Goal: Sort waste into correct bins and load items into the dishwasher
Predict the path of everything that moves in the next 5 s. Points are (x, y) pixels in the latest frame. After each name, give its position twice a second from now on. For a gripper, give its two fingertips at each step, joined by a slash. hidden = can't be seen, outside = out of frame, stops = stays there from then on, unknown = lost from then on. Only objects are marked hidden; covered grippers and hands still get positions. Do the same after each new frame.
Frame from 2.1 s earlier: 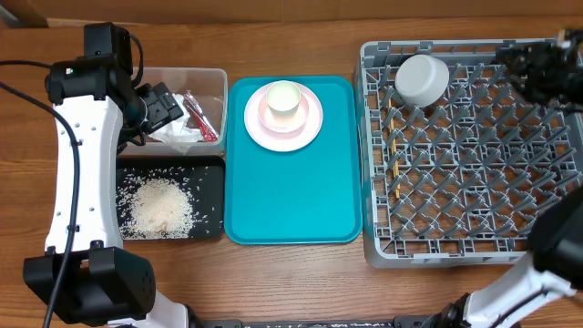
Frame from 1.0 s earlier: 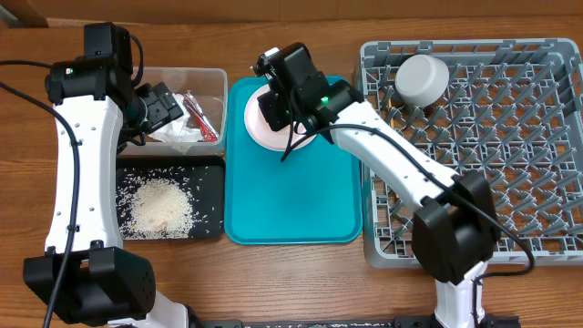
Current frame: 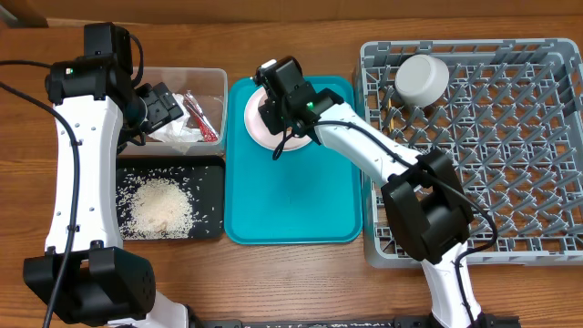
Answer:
small white cup: hidden (281, 80) (354, 91) (378, 98) (327, 134) (286, 174) (282, 183) (282, 182) (278, 182) (270, 182) (260, 181)
robot's right gripper: (270, 109)/(270, 109) (280, 90)/(280, 90) (375, 87)/(375, 87) (380, 99)/(380, 99) (377, 104)/(377, 104) (381, 118)/(381, 118) (314, 159)/(326, 153) (246, 229)/(286, 221) (255, 207)/(295, 208) (250, 204)/(288, 212) (225, 205)/(259, 213)

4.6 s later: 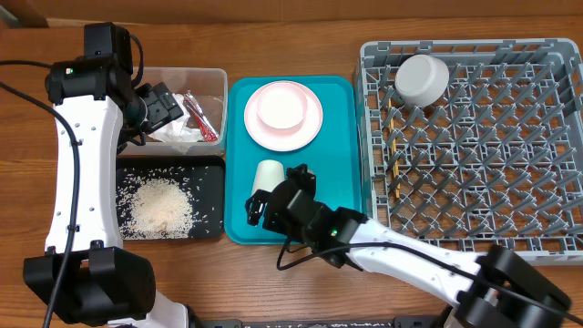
small white cup: (268, 182) (258, 181) (247, 180) (242, 180) (240, 180) (240, 181) (240, 181) (241, 180) (245, 177) (247, 167) (248, 159)
robot's right gripper: (247, 207)/(284, 216) (225, 203)/(259, 211) (237, 185)/(271, 193) (216, 207)/(247, 216) (220, 189)/(250, 200) (236, 177)/(267, 191) (227, 194)/(256, 209) (218, 193)/(248, 207) (228, 172)/(258, 186) (239, 161)/(270, 166) (235, 174)/(261, 170)

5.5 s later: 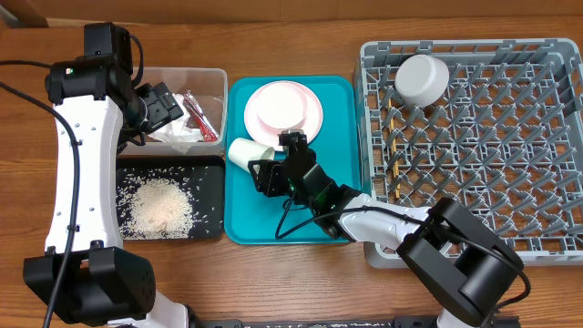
small white cup: (251, 155) (249, 158) (247, 161) (248, 161) (248, 161) (248, 161) (248, 161) (250, 160) (254, 159) (250, 168) (317, 132)
robot's right gripper: (249, 165)/(268, 164) (248, 161)/(264, 160) (249, 162)/(261, 162) (240, 174)/(251, 173) (245, 170)/(254, 170) (244, 168)/(252, 168) (244, 167)/(252, 167) (243, 165)/(251, 166) (244, 167)/(250, 168) (244, 173)/(244, 173) (320, 138)/(320, 138)

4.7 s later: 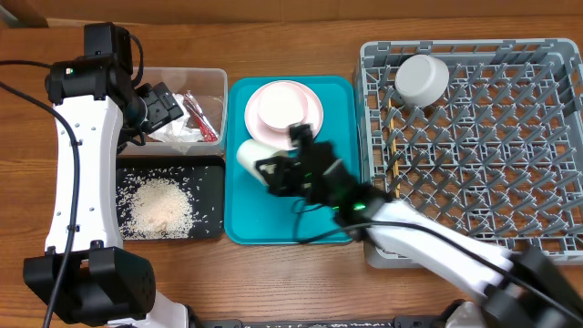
small white cup: (260, 161) (355, 112) (383, 124) (381, 126) (375, 124) (381, 124) (379, 122) (376, 119) (380, 114) (385, 108) (384, 107)
robot's right gripper: (262, 165)/(262, 165) (361, 119)/(361, 119) (393, 126)/(393, 126) (391, 128)/(391, 128) (383, 126)/(383, 126) (385, 126)/(385, 126) (379, 124)/(379, 124) (377, 125)/(377, 125) (387, 128)/(385, 128) (392, 121)/(389, 121) (396, 112)/(392, 114)

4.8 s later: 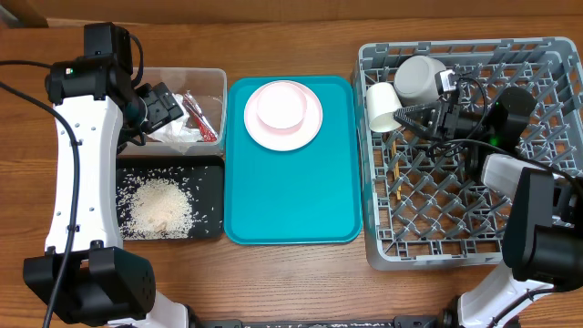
small white cup: (384, 107) (384, 107) (385, 107) (385, 107) (385, 107) (385, 107) (385, 107) (388, 124) (390, 141) (390, 141) hidden
robot's right gripper: (396, 112)/(393, 113) (400, 111)/(396, 115) (407, 107)/(404, 107) (444, 68)/(439, 72) (440, 81)/(439, 88) (453, 67)/(453, 67) (393, 85)/(393, 85) (378, 120)/(378, 120) (382, 119)/(382, 119) (329, 119)/(354, 112) (254, 137)/(277, 123)

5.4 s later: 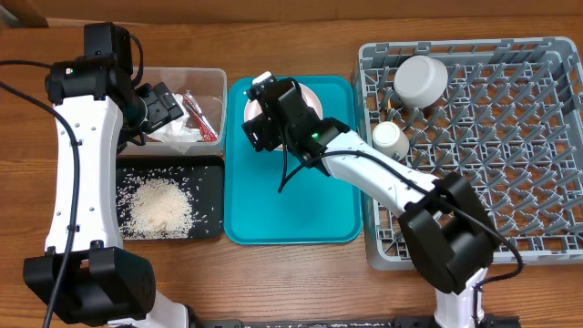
pink bowl: (282, 108) (282, 108) (284, 108) (317, 110) (353, 116) (393, 128) (422, 141) (420, 152) (420, 162) (420, 172) (429, 189)
robot's right gripper: (245, 127)/(276, 105) (256, 137)/(276, 121) (270, 132)/(275, 127) (278, 120)/(278, 120) (340, 159)/(340, 158) (406, 148)/(407, 148) (429, 125)/(429, 126) (430, 143)/(430, 143) (431, 156)/(431, 156) (430, 157)/(429, 157) (434, 158)/(429, 169)

